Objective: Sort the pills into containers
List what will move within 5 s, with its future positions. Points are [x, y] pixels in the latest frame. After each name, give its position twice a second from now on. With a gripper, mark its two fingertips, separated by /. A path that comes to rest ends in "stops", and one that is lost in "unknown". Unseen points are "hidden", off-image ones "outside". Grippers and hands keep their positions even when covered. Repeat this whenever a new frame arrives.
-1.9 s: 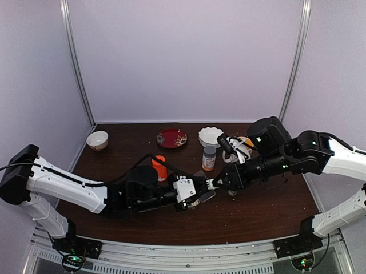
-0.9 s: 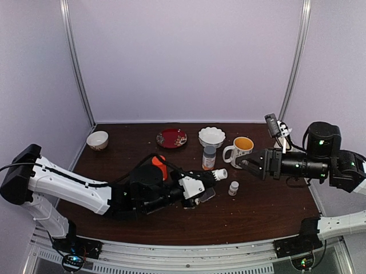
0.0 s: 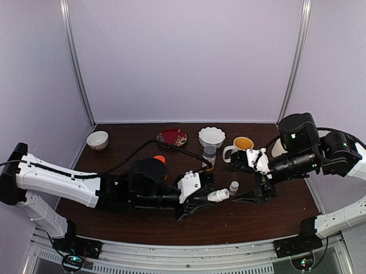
small white pill bottle: [218, 196] [218, 195] [218, 196] [217, 196] [215, 186] [218, 173] [222, 173] [225, 182] [226, 186] stops
robot's left gripper: [212, 194]/[214, 202] [212, 194]/[214, 202] [212, 194]/[214, 203] [212, 195]/[213, 203] [210, 184]/[212, 193] [213, 165]/[215, 174] [216, 169]/[219, 177] [220, 183]/[221, 192] [222, 183]/[224, 192] [221, 187]/[223, 195] [221, 187]/[223, 196]
robot's right gripper: [232, 199]/[229, 171] [228, 203]/[225, 184] [225, 200]/[224, 188] [223, 199]/[222, 191] [220, 188]/[223, 183] [224, 169]/[228, 172] [235, 176]/[242, 160] [233, 191]/[234, 170] [232, 190]/[232, 175] [232, 189]/[231, 177] [230, 190]/[229, 180]

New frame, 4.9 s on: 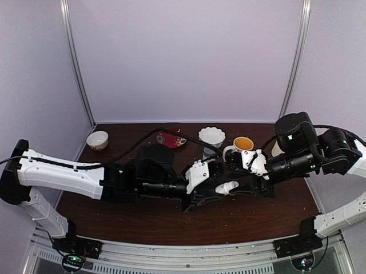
small white pill bottle: [227, 187] [227, 187] [227, 187] [227, 187] [228, 187] [227, 187] [225, 184] [223, 181] hidden [255, 169] [253, 192]
robot's left gripper: [221, 187]/[223, 196] [221, 187]/[223, 196] [221, 188]/[223, 196] [222, 187]/[223, 195] [222, 187]/[224, 196] [223, 187]/[224, 196] [219, 182]/[221, 190] [215, 177]/[218, 185] [213, 171]/[216, 179] [197, 160]/[214, 186] [166, 156]/[187, 175]
robot's right gripper: [230, 191]/[229, 178] [230, 191]/[229, 179] [230, 191]/[229, 179] [230, 190]/[230, 181] [231, 192]/[231, 179] [232, 190]/[231, 182] [228, 185]/[230, 178] [223, 179]/[228, 178] [223, 174]/[228, 176] [252, 166]/[258, 166] [254, 192]/[259, 191]

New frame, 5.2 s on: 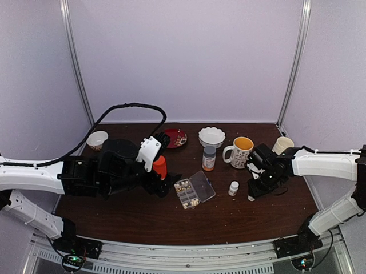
white labelled pill bottle: [233, 188] [233, 188] [233, 188] [233, 189] [230, 193] [215, 213] [202, 222] [202, 223] [202, 223] [202, 223] hidden
white bottle cap: [234, 184] hidden hidden hidden hidden hidden hidden [203, 220] [203, 220] [203, 220] hidden
robot's left gripper: [158, 156]/[180, 175] [147, 157]/[170, 173] [152, 155]/[175, 171] [151, 158]/[174, 174] [150, 158]/[173, 174] [151, 167]/[174, 181] [146, 185]/[167, 198] [150, 194]/[169, 210] [166, 206]/[183, 221] [194, 205]/[212, 218] [194, 212]/[209, 220]
robot's right gripper: [250, 194]/[257, 191] [243, 186]/[254, 181] [231, 186]/[240, 182] [229, 187]/[238, 182] [229, 189]/[234, 186] [212, 215]/[217, 210] [196, 222]/[207, 211] [197, 196]/[212, 188] [211, 184]/[235, 177] [231, 181]/[254, 175] [252, 178]/[273, 175]

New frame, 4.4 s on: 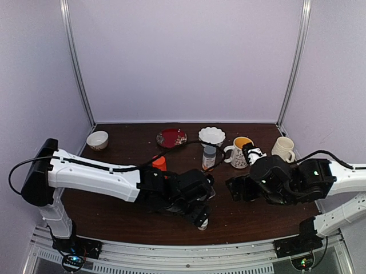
white labelled pill bottle: [202, 223] hidden hidden hidden hidden hidden [178, 178] [177, 176] [175, 173] [174, 170] [174, 168]
white bottle cap: [203, 220] hidden hidden hidden hidden hidden [172, 172] [171, 171] [168, 167] [166, 165] [166, 163]
robot's left gripper: [190, 204]/[208, 216] [194, 211]/[210, 220] [195, 215]/[210, 224] [198, 216]/[210, 223] [196, 216]/[209, 224] [199, 217]/[206, 221] [187, 188]/[194, 191] [167, 160]/[172, 162] [168, 165]/[172, 167] [167, 164]/[170, 166] [167, 162]/[170, 163]
robot's right gripper: [227, 182]/[250, 176] [250, 178]/[271, 175] [248, 183]/[269, 178] [246, 183]/[268, 179] [247, 183]/[268, 179] [244, 185]/[265, 180] [226, 192]/[240, 182] [193, 192]/[203, 171] [170, 181]/[178, 162] [169, 184]/[174, 171] [171, 181]/[175, 171]

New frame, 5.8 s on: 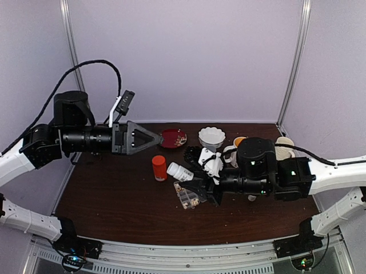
white labelled pill bottle: [180, 172] [177, 187] [168, 188] [164, 187] [166, 183] [177, 165] [184, 165] [192, 175] [196, 192] stops
white bottle cap: [172, 168] [169, 184] [159, 184] [154, 184] [156, 179] [167, 159] [166, 157] [149, 149] [133, 150] [132, 153] [132, 155]
robot's left gripper: [152, 141]/[160, 140] [152, 152]/[146, 182] [160, 168]/[149, 199] [159, 177]/[153, 193] [160, 176]/[157, 185] [168, 154]/[169, 158] [169, 158]/[172, 154] [150, 147]/[153, 144] [132, 149]/[137, 148] [131, 153]/[136, 153] [131, 154]/[136, 155]
robot's right gripper: [181, 183]/[184, 173] [179, 198]/[179, 189] [170, 198]/[170, 189] [166, 198]/[166, 189] [167, 195]/[168, 186] [177, 171]/[182, 161] [184, 171]/[190, 160] [194, 180]/[199, 171] [196, 200]/[200, 193] [196, 204]/[200, 198] [195, 201]/[200, 196]

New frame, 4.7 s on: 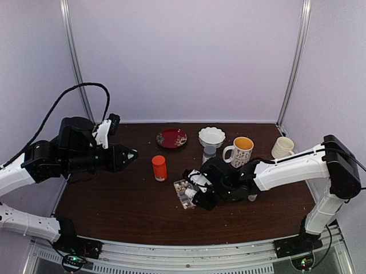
white bottle cap: [132, 154] [132, 155] [133, 157] [135, 158] [136, 160] [137, 161] [137, 161] [138, 162] stops
robot's left gripper: [131, 154]/[136, 154] [131, 154]/[136, 155] [132, 157]/[138, 157] [134, 158]/[139, 158] [136, 160]/[141, 161] [136, 160]/[141, 161] [136, 161]/[142, 161] [137, 162]/[143, 163] stops

